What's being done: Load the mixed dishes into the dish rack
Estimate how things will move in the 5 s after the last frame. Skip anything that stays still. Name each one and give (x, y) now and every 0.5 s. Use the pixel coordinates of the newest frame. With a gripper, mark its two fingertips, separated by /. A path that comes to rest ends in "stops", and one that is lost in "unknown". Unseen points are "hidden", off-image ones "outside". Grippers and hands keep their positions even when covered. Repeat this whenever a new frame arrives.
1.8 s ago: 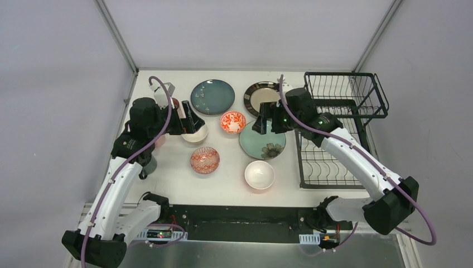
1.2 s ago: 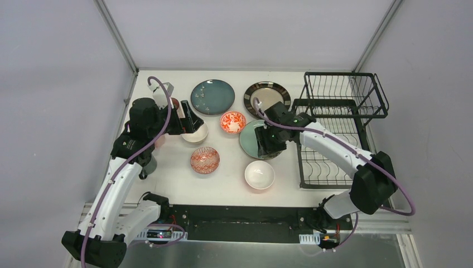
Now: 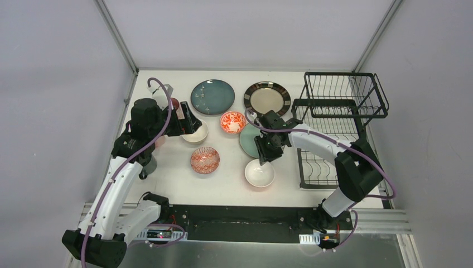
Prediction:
orange bowl with white interior: (260, 173) (253, 169) (245, 157) (234, 138) (230, 131) (225, 130) (223, 124) (220, 117) (220, 124) (222, 131) (220, 133)
left gripper: (202, 124)/(188, 134) (203, 124)/(188, 135) (209, 127)/(193, 135) (217, 129)/(203, 137) (221, 130)/(208, 138) (216, 133)/(212, 136) (215, 129)/(213, 131) (212, 122)/(209, 124) (210, 129)/(208, 131) (212, 136)/(210, 137) (211, 138)/(209, 138)
right gripper: (260, 164)/(265, 162) (261, 164)/(264, 163) (256, 155)/(258, 155) (246, 137)/(248, 139) (240, 131)/(242, 132) (236, 128)/(238, 129) (226, 127)/(241, 132) (237, 122)/(255, 134) (237, 114)/(238, 142) (228, 124)/(230, 147) (224, 130)/(231, 146)

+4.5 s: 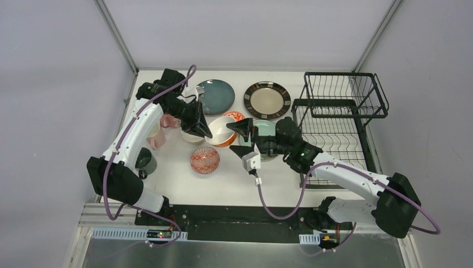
orange bowl with white interior: (222, 132) (220, 133) (223, 138) (226, 142) (233, 140) (247, 134) (281, 136) (303, 139) (314, 144) (316, 145) (319, 145)
left gripper: (212, 136)/(210, 138) (211, 138)/(208, 138) (213, 135)/(208, 137) (215, 132)/(208, 136) (215, 125)/(203, 131) (215, 123)/(197, 130) (214, 131)/(195, 137) (213, 134)/(194, 140) (213, 135)/(194, 141) (216, 135)/(199, 141) (217, 136)/(201, 141)
right gripper: (227, 125)/(230, 147) (224, 130)/(231, 146) (224, 139)/(229, 149) (224, 148)/(227, 153) (229, 149)/(231, 153) (240, 146)/(241, 149) (270, 139)/(272, 142) (293, 134)/(297, 138) (307, 135)/(311, 140) (309, 136)/(314, 142) (314, 135)/(319, 142)

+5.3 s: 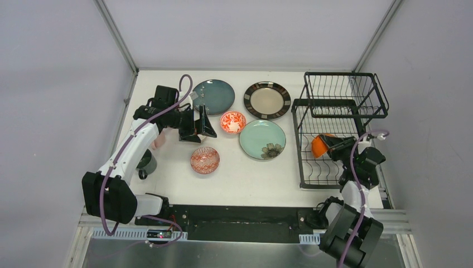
orange bowl with white interior: (323, 146) (323, 144) (324, 143) (326, 143) (328, 143) (330, 140) (333, 138) (336, 136) (338, 134) (341, 131) (343, 129)
right gripper: (319, 135)/(324, 142) (320, 133)/(324, 140) (320, 132)/(325, 140) (322, 134)/(327, 145) (326, 136)/(330, 153) (329, 135)/(332, 151) (332, 134)/(335, 149) (336, 133)/(337, 147) (339, 131)/(339, 145) stops

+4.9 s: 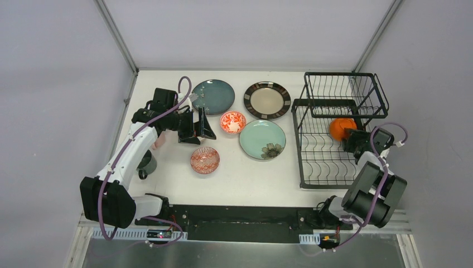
left gripper: (216, 138)/(200, 144) (215, 140)/(200, 146) (214, 142)/(199, 147) (212, 143)/(199, 149) (211, 145)/(199, 150) (210, 146)/(198, 152) (209, 148)/(198, 153) (208, 150)/(197, 155) (207, 151)/(197, 156) (206, 153)/(197, 158) (205, 154)/(196, 160)
right gripper: (345, 130)/(344, 142) (336, 131)/(336, 143) (326, 132)/(328, 144) (317, 134)/(320, 145) (307, 135)/(312, 146) (298, 136)/(304, 147) (288, 138)/(297, 148) (279, 139)/(289, 148) (269, 141)/(281, 149) (260, 142)/(273, 150) (250, 143)/(265, 151)

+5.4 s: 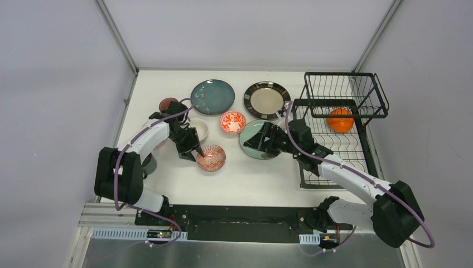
red and blue patterned bowl: (211, 158) (213, 155) (216, 152) (219, 148) (222, 144) (225, 141) (225, 141) (225, 140) (231, 140) (253, 140) (275, 140)
left gripper: (204, 155)/(196, 161) (205, 158)/(201, 161) (207, 158)/(205, 160) (210, 154)/(208, 156) (214, 150)/(211, 152) (216, 147)/(214, 149) (216, 147)/(214, 149) (217, 146)/(214, 148) (218, 144)/(212, 148) (218, 142)/(207, 146) (217, 141)/(202, 144)
right gripper: (243, 144)/(259, 152) (243, 145)/(259, 152) (241, 144)/(258, 152) (238, 142)/(252, 150) (234, 139)/(247, 147) (231, 137)/(243, 146) (230, 139)/(241, 147) (228, 139)/(238, 145) (233, 139)/(240, 143) (254, 139)/(259, 145) (275, 139)/(279, 147)

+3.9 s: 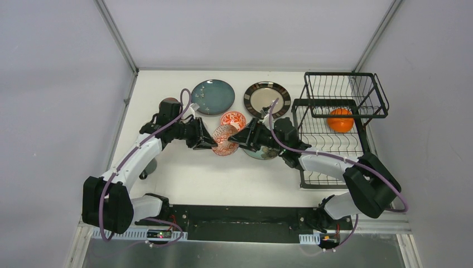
red and blue patterned bowl: (225, 140) (247, 140) (269, 140) (290, 141) (311, 144) (327, 147) (330, 153) (330, 155) (328, 154) (326, 153) (321, 146)
left gripper: (218, 144)/(213, 148) (218, 143)/(208, 146) (217, 141)/(203, 145) (217, 140)/(200, 144) (217, 141)/(199, 145) stops
right gripper: (228, 138)/(234, 143) (248, 139)/(254, 145) (269, 139)/(273, 146) (288, 140)/(292, 147) (306, 140)/(311, 148) (319, 141)/(325, 149) (322, 142)/(337, 160) (322, 142)/(341, 162) (320, 140)/(340, 162) (318, 136)/(339, 161) (317, 133)/(338, 160)

